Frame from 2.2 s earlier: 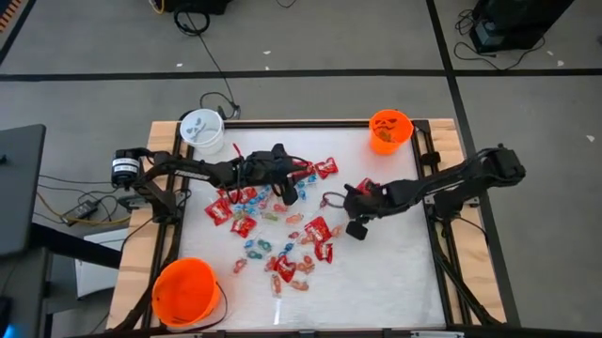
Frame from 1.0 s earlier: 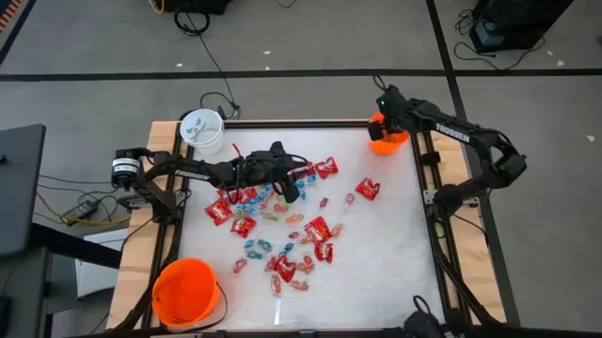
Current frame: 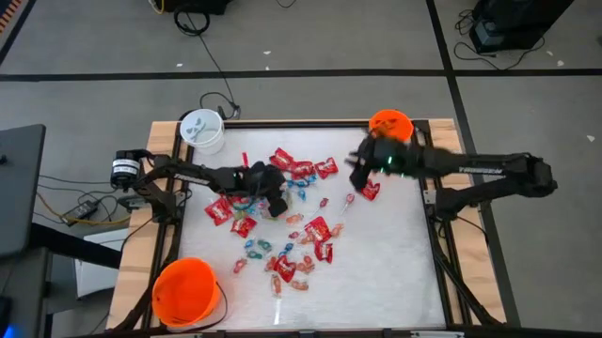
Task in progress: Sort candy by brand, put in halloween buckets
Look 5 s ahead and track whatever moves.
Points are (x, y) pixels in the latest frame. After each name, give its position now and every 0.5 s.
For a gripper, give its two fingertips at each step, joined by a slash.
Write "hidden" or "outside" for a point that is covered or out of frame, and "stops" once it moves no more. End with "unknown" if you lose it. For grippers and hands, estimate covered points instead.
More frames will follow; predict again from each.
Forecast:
amber wrapped candy: (263, 203) hidden hidden hidden hidden hidden (312, 248) (313, 245) (313, 241) (315, 238) (316, 236)
robot's left gripper: (283, 189)/(285, 194) (287, 205)/(289, 210) (288, 201)/(290, 206) (290, 204)/(292, 207) (305, 210)/(305, 211) (314, 228)/(314, 228) (310, 247)/(309, 248) (310, 245)/(310, 245) (310, 245)/(310, 245) (310, 240)/(310, 240) (312, 237)/(312, 237)
robot's right gripper: (345, 162)/(349, 156) (325, 206)/(328, 199) (316, 210)/(318, 202) (322, 209)/(324, 202) (328, 217)/(329, 212) (318, 227)/(320, 223) (323, 226)/(324, 219) (326, 220)/(326, 214) (326, 226)/(326, 220) (327, 213)/(328, 207) (326, 231)/(325, 225)

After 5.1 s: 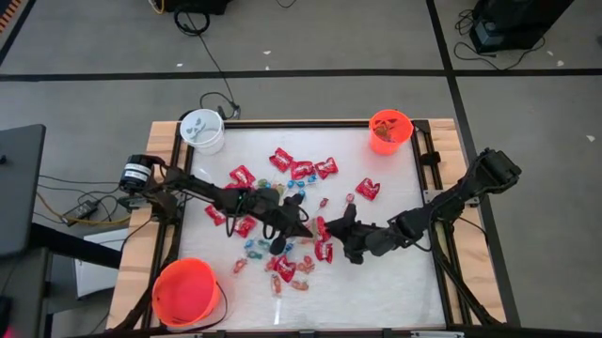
amber wrapped candy: (316, 236) (318, 233) (317, 221) (325, 197) (332, 178) hidden hidden hidden hidden hidden (384, 136)
robot's left gripper: (312, 236)/(312, 236) (316, 234)/(316, 234) (317, 227)/(317, 227) (319, 215)/(319, 218) (299, 192)/(300, 196) (293, 189)/(294, 193) (288, 186)/(289, 190) (277, 175)/(278, 179) stops
robot's right gripper: (326, 231)/(325, 225) (321, 230)/(318, 219) (316, 221)/(314, 215) (317, 208)/(317, 208) (341, 159)/(341, 159) (378, 117)/(378, 117) (383, 134)/(384, 134) (377, 141)/(381, 139) (379, 126)/(385, 123) (353, 153)/(357, 148) (330, 201)/(332, 194)

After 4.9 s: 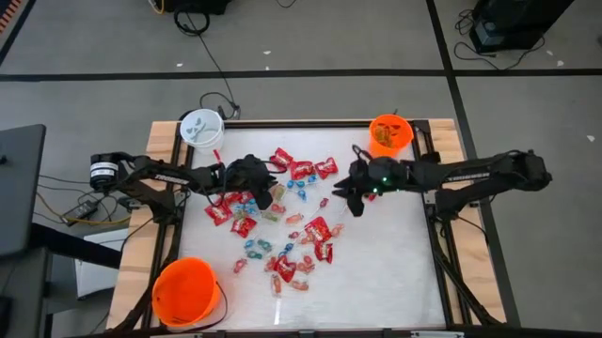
yellow wrapped candy: (278, 192) (278, 192) (279, 192) (281, 188) (291, 179) (295, 193) (296, 195) (296, 192) (291, 200) stops
robot's left gripper: (277, 179)/(278, 182) (274, 176)/(276, 179) (278, 185)/(280, 191) (280, 189)/(280, 189) (292, 174)/(292, 175) (296, 191)/(296, 192) (296, 193)/(296, 193) (296, 188)/(296, 190) (290, 184)/(292, 190) (288, 185)/(290, 192) (286, 187)/(288, 193)
robot's right gripper: (332, 193)/(334, 186) (318, 207)/(319, 199) (303, 209)/(303, 202) (305, 217)/(305, 209) (309, 207)/(310, 198) (305, 196)/(306, 186) (300, 196)/(301, 186) (302, 187)/(302, 186) (337, 154)/(337, 154) (384, 130)/(384, 130) (389, 129)/(389, 129)

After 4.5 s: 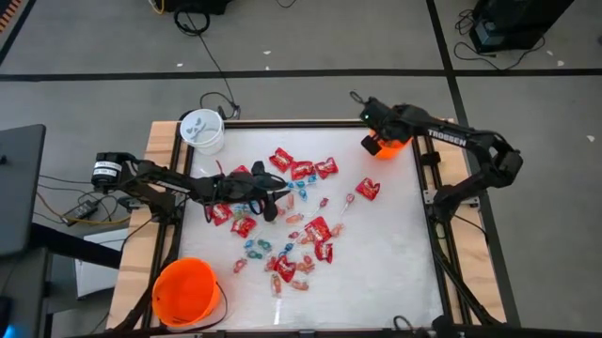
yellow wrapped candy: (291, 200) (291, 200) (291, 200) (291, 200) (291, 200) (292, 202) (298, 200) (304, 196) (310, 192) (316, 188) (320, 186)
robot's left gripper: (288, 185)/(290, 192) (286, 187)/(288, 193) (285, 182)/(288, 188) (287, 174)/(290, 180) (286, 182)/(290, 187) (287, 193)/(291, 198) (290, 197)/(290, 197) (307, 186)/(307, 186) (315, 187)/(315, 187) (317, 191)/(317, 191) (312, 186)/(314, 192)
robot's right gripper: (384, 130)/(384, 130) (389, 129)/(389, 129) (384, 137)/(387, 135) (382, 126)/(388, 121) (366, 157)/(370, 151) (353, 177)/(357, 170) (353, 179)/(357, 172) (331, 199)/(333, 193) (318, 198)/(321, 193) (318, 191)/(319, 189) (335, 178)/(335, 177)

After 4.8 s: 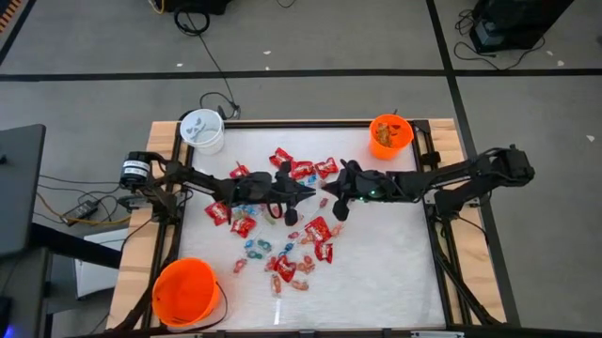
yellow wrapped candy: (320, 186) hidden hidden hidden hidden hidden hidden hidden hidden (386, 134) (386, 134)
orange wrapped candy: (278, 211) (278, 211) (278, 211) (278, 211) (278, 211) (278, 211) (279, 211) (279, 210) (280, 209) (288, 202) (306, 187)
robot's left gripper: (315, 190)/(315, 193) (311, 186)/(313, 193) (312, 192)/(312, 200) (309, 186)/(310, 194) (307, 182)/(308, 190) (302, 175)/(304, 180) (300, 172)/(300, 173) (282, 198)/(283, 202) (277, 209)/(277, 216) (287, 194)/(287, 195) (315, 179)/(315, 179)
robot's right gripper: (323, 187)/(323, 186) (363, 158)/(364, 158) (389, 135)/(389, 135) (392, 133)/(392, 133) (387, 130)/(391, 127) (374, 128)/(379, 124) (346, 162)/(347, 154) (329, 187)/(330, 180) (325, 188)/(326, 180) (326, 192)/(326, 184) (320, 200)/(320, 192)

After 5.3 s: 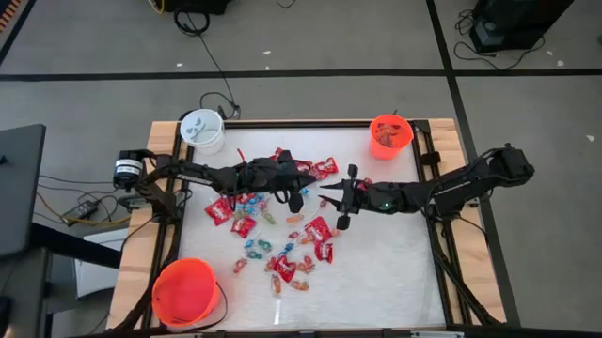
orange wrapped candy: (317, 178) (319, 191) (321, 196) (327, 181) (371, 139) hidden hidden hidden hidden (388, 137) (388, 137)
robot's left gripper: (317, 179)/(317, 180) (318, 192)/(318, 193) (318, 196)/(318, 196) (314, 189)/(315, 193) (313, 183)/(314, 188) (313, 184)/(314, 189) (306, 182)/(307, 188) (297, 189)/(298, 195) (282, 197)/(282, 203) (270, 200)/(271, 204) (270, 213)/(269, 220)
robot's right gripper: (319, 194)/(320, 186) (320, 198)/(321, 189) (320, 201)/(321, 193) (328, 182)/(328, 182) (372, 142)/(372, 142) (390, 132)/(390, 131) (381, 134)/(386, 132) (385, 129)/(393, 125) (361, 155)/(367, 148) (341, 169)/(344, 160) (334, 189)/(337, 181)

